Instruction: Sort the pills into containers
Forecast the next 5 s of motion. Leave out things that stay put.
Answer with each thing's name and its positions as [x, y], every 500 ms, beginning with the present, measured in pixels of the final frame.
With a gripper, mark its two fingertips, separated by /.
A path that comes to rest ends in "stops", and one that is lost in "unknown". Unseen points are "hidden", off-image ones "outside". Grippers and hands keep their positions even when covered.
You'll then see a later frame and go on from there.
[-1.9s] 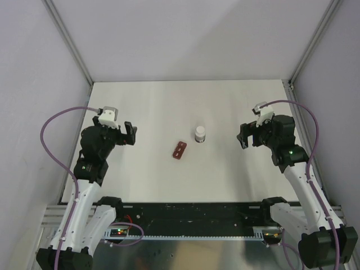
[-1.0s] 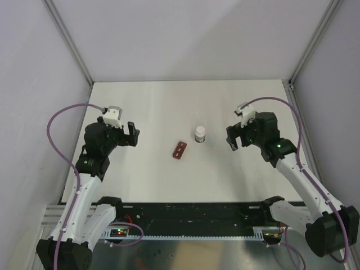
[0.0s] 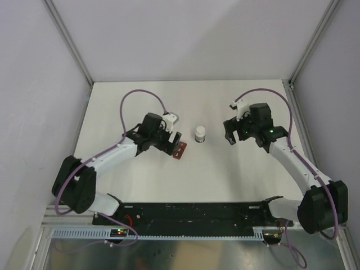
red pill organizer: [179, 150] hidden hidden [185, 153] [188, 154] [191, 155] stops
robot's left gripper: [163, 140]/[177, 149] [174, 150]/[186, 160] [173, 152]/[183, 160] [175, 155]/[180, 159] [180, 151]/[183, 158] [182, 157]/[183, 165] [183, 159]/[184, 166] [182, 160]/[183, 168] [181, 155]/[182, 163] [180, 153]/[182, 161] [179, 156]/[181, 164]
robot's right gripper: [225, 136]/[241, 127] [235, 136]/[251, 129] [234, 137]/[250, 130] [233, 137]/[248, 131] [211, 152]/[218, 137] [199, 155]/[200, 141] [197, 161]/[196, 149] [196, 159]/[195, 152] [194, 152]/[194, 146] [192, 148]/[193, 142] [191, 145]/[193, 138]

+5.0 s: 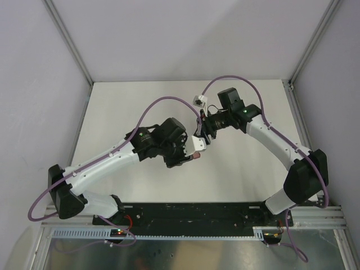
red pill organizer: [190, 157] [190, 159] [186, 159] [179, 153] stops
white pill bottle: [200, 135] [200, 135] [200, 135] [200, 135] [200, 135] [200, 135] [200, 135] [200, 135] [198, 132] [194, 114] [192, 113]
white bottle cap: [200, 130] [200, 130] [200, 130] [200, 130] [200, 130] [200, 130] [200, 130] [200, 130] hidden [200, 109] [199, 106]
robot's left gripper: [179, 156]/[181, 164] [179, 157]/[180, 166] [176, 159]/[177, 167] [168, 152]/[171, 160] [169, 155]/[173, 162] [169, 155]/[174, 163] [167, 151]/[175, 166] [166, 141]/[176, 157] [167, 139]/[177, 156] [177, 109]/[190, 125] [184, 108]/[197, 125]
robot's right gripper: [190, 145]/[193, 138] [190, 145]/[194, 139] [192, 139]/[197, 133] [199, 131]/[208, 123] [201, 127]/[211, 120] [200, 130]/[210, 123] [196, 135]/[206, 128] [196, 140]/[205, 133] [196, 138]/[203, 132] [193, 116]/[198, 111] [192, 114]/[195, 111]

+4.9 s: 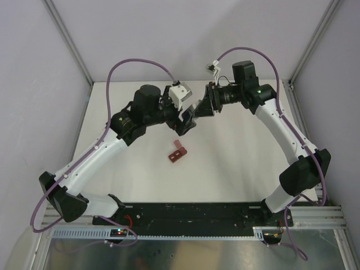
white pill bottle: [192, 113] [191, 114] [191, 120] [190, 123] [190, 125] [192, 133] [193, 138] [190, 132] [187, 127] [186, 127] [188, 133]
white bottle cap: [199, 106] [199, 108] [197, 115] [197, 118] [197, 121] [199, 127] [201, 131] [197, 126] [194, 121] [193, 121] [194, 127]
robot's left gripper: [183, 108]/[196, 124] [188, 112]/[196, 124] [189, 118]/[195, 126] [188, 121]/[194, 130] [189, 123]/[194, 132] [192, 133]/[196, 142] [195, 143]/[197, 151] [188, 131]/[193, 140] [183, 126]/[190, 135] [182, 125]/[190, 134] [185, 130]/[191, 139]
robot's right gripper: [192, 115]/[195, 112] [193, 115]/[196, 113] [196, 115]/[200, 110] [199, 116]/[204, 111] [199, 117]/[201, 115] [201, 126]/[202, 121] [202, 138]/[201, 126] [200, 128]/[205, 112] [196, 114]/[203, 107] [192, 117]/[196, 114] [195, 122]/[197, 118]

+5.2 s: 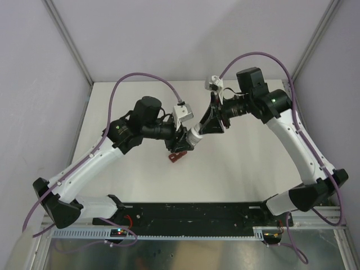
white pill bottle: [190, 139] [192, 150] [191, 139] [188, 129] [185, 126] [185, 129] [187, 137] [190, 146] [188, 142] [187, 135] [184, 130]
white bottle cap: [196, 132] [200, 143] [199, 132] [195, 123] [191, 120] [192, 123] [194, 131] [197, 141] [196, 136] [195, 129] [191, 124]
robot's left gripper: [190, 139]/[194, 148] [193, 152]/[193, 161] [190, 139]/[193, 149] [184, 129]/[190, 138] [180, 123]/[187, 132] [180, 124]/[187, 133] [188, 136]/[191, 146] [191, 150]/[191, 161] [188, 144]/[190, 154] [184, 133]/[189, 143] [179, 124]/[186, 134]
robot's right gripper: [199, 132]/[199, 125] [201, 148]/[199, 135] [203, 135]/[204, 116] [196, 114]/[200, 104] [190, 117]/[195, 111] [190, 118]/[193, 114] [195, 131]/[195, 123] [198, 149]/[196, 137] [198, 146]/[197, 127] [191, 120]/[196, 110] [189, 121]/[194, 114]

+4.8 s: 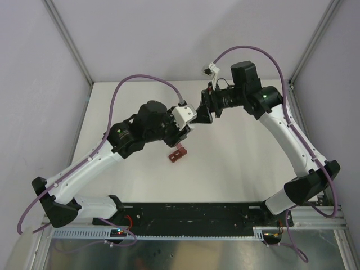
white pill bottle: [184, 130] [184, 129] [187, 136] [190, 144] [192, 147] [187, 138] [183, 130] [182, 128] [186, 135] [192, 146] [192, 147]
white bottle cap: [191, 124] [191, 124] [194, 130] [198, 139] [200, 141] [195, 132] [190, 124] [189, 122] [192, 128] [200, 130] [206, 127]
robot's left gripper: [180, 126]/[186, 136] [179, 125]/[186, 134] [188, 138]/[191, 148] [193, 149]/[193, 160] [192, 149]/[193, 159] [187, 139]/[190, 149] [180, 127]/[186, 137] [179, 125]/[186, 134] [183, 130]/[188, 140] [192, 145]/[193, 156] [191, 149]/[192, 160]
robot's right gripper: [190, 121]/[195, 113] [190, 120]/[193, 116] [197, 132]/[197, 125] [201, 144]/[200, 134] [201, 147]/[199, 125] [198, 134]/[200, 115] [192, 120]/[199, 111] [191, 118]/[194, 114] [193, 124]/[195, 119] [203, 135]/[202, 127] [206, 130]/[206, 121]

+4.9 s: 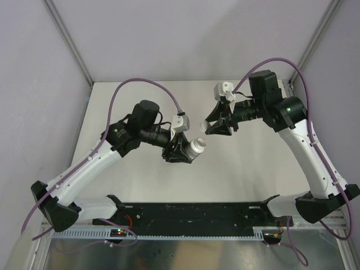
white pill bottle: [193, 149] [185, 141] [179, 142] [177, 142] [177, 141] [175, 142] [170, 142] [165, 141] stops
white bottle cap: [205, 126] [209, 132] hidden [215, 147] stops
robot's left gripper: [192, 150]/[192, 160] [182, 140]/[185, 150] [175, 141]/[179, 151] [174, 141]/[177, 151] [173, 141]/[177, 151] [171, 141]/[175, 151] [165, 142]/[170, 152] [161, 141]/[166, 150] stops
robot's right gripper: [206, 131]/[205, 122] [207, 136]/[210, 130] [211, 146]/[215, 141] [213, 150]/[217, 145] [214, 150]/[218, 145] [213, 151]/[220, 144] [204, 144]/[211, 135] [183, 138]/[188, 128] [178, 141]/[182, 133] [175, 146]/[178, 139] [174, 146]/[176, 142]

